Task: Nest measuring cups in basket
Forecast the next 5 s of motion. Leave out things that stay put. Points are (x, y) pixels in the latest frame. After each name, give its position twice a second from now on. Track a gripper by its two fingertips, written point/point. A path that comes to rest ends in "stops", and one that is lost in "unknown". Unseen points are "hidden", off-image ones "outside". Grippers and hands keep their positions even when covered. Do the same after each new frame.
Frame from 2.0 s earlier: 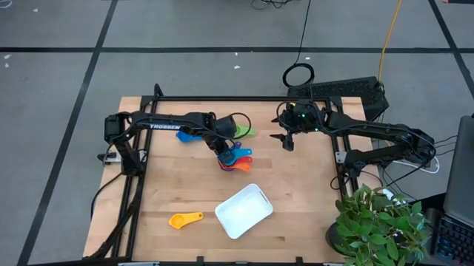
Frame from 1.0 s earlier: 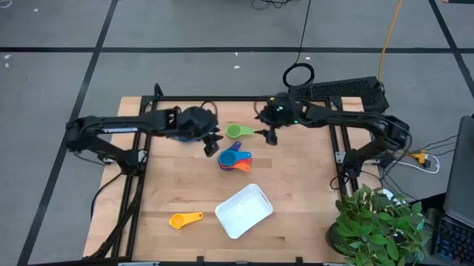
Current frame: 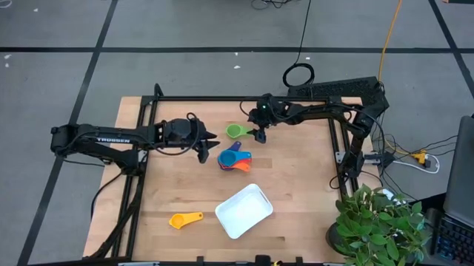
green measuring cup: (238, 131) (238, 131) (238, 131) (238, 131) (238, 128) (236, 136) (234, 151) (234, 155) stops
robot's left gripper: (218, 137)/(220, 143) (218, 137)/(220, 143) (218, 137)/(220, 143) (218, 137)/(220, 143) (218, 137)/(220, 143) (209, 131)/(212, 136) (200, 125)/(203, 129) (200, 125)/(203, 130) (191, 129)/(195, 133) (177, 130)/(182, 133) (178, 129)/(183, 132)
robot's right gripper: (246, 132)/(247, 121) (246, 135)/(246, 124) (247, 133)/(247, 126) (248, 133)/(248, 127) (247, 132)/(248, 127) (246, 134)/(246, 129) (245, 152)/(244, 146) (245, 155)/(244, 149) (246, 157)/(243, 146) (247, 150)/(245, 138) (248, 150)/(246, 138)

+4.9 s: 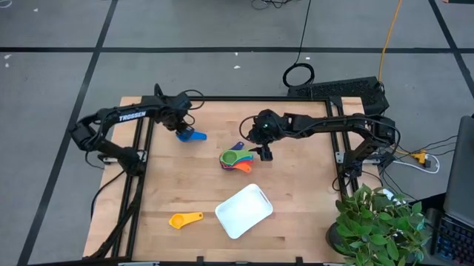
blue measuring cup: (190, 136) (190, 136) (196, 133) (215, 135) (231, 143) (237, 151) (234, 154) stops
robot's left gripper: (178, 129)/(182, 132) (178, 132)/(182, 135) (185, 134)/(185, 135) (208, 134)/(209, 134) (225, 142)/(226, 142) (228, 151)/(228, 152) (224, 153)/(226, 154) (222, 150)/(228, 154) (199, 165)/(203, 171) (184, 199)/(186, 207) (176, 207)/(178, 214)
robot's right gripper: (248, 150)/(246, 138) (248, 149)/(246, 137) (249, 146)/(248, 135) (258, 136)/(258, 126) (270, 126)/(272, 116) stops

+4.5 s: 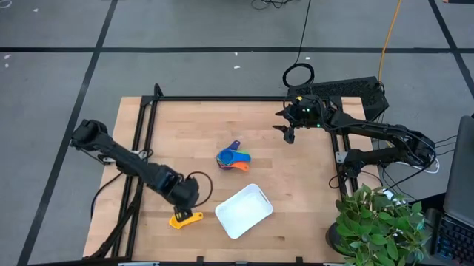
yellow measuring cup: (184, 219) (184, 219) (184, 219) (185, 216) (199, 194) (216, 167) (231, 147) (232, 151) (231, 153) (226, 151) (221, 149)
robot's left gripper: (184, 199)/(186, 207) (176, 207)/(178, 214) (174, 209)/(177, 216) (177, 212)/(178, 214) (190, 197)/(190, 197) (211, 157)/(211, 157) (223, 149)/(223, 149) (224, 153)/(224, 153) (222, 154)/(224, 156) (219, 155)/(223, 159) (215, 150)/(220, 157)

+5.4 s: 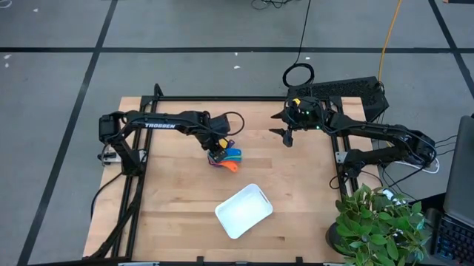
robot's left gripper: (215, 150)/(219, 155) (211, 145)/(215, 151) (212, 130)/(216, 135) (211, 130)/(215, 136) (214, 130)/(218, 136) (216, 130)/(220, 135) (216, 130)/(220, 135) (215, 130)/(218, 135) (218, 134)/(220, 140) (218, 132)/(220, 138) (207, 132)/(210, 138)
robot's right gripper: (269, 128)/(271, 117) (269, 128)/(271, 117) (258, 146)/(256, 133) (237, 163)/(237, 162) (229, 169)/(229, 169) (230, 168)/(230, 168) (232, 167)/(232, 167) (238, 170)/(238, 170) (238, 160)/(238, 160) (238, 155)/(238, 155) (237, 155)/(237, 155)

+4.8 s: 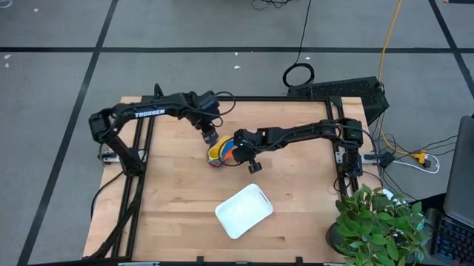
robot's left gripper: (210, 129)/(213, 134) (202, 136)/(206, 141) (206, 137)/(210, 142) (212, 133)/(215, 139) (199, 130)/(203, 136) (207, 134)/(210, 140) (215, 134)/(218, 140) (220, 138)/(223, 143) (213, 133)/(216, 138) (210, 125)/(213, 131) (209, 125)/(212, 132)
robot's right gripper: (237, 155)/(237, 155) (237, 152)/(237, 152) (236, 151)/(236, 151) (234, 147)/(234, 147) (237, 148)/(237, 148) (237, 148)/(237, 148) (234, 144)/(234, 144) (232, 143)/(232, 143) (236, 143)/(236, 143) (238, 131)/(236, 123) (235, 139)/(230, 128)

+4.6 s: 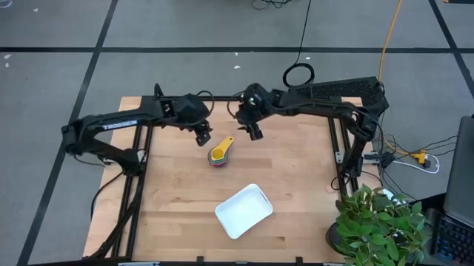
robot's left gripper: (209, 123)/(212, 130) (207, 124)/(210, 131) (199, 127)/(202, 134) (196, 131)/(198, 138) stops
robot's right gripper: (237, 129)/(234, 119) (234, 142)/(229, 132) (231, 143)/(224, 134) (230, 148)/(223, 138) (232, 152)/(226, 143) (230, 154)/(224, 145) (233, 155)/(227, 145) (231, 154)/(226, 146) (230, 153)/(227, 148) (233, 154)/(229, 148) (233, 156)/(230, 151)

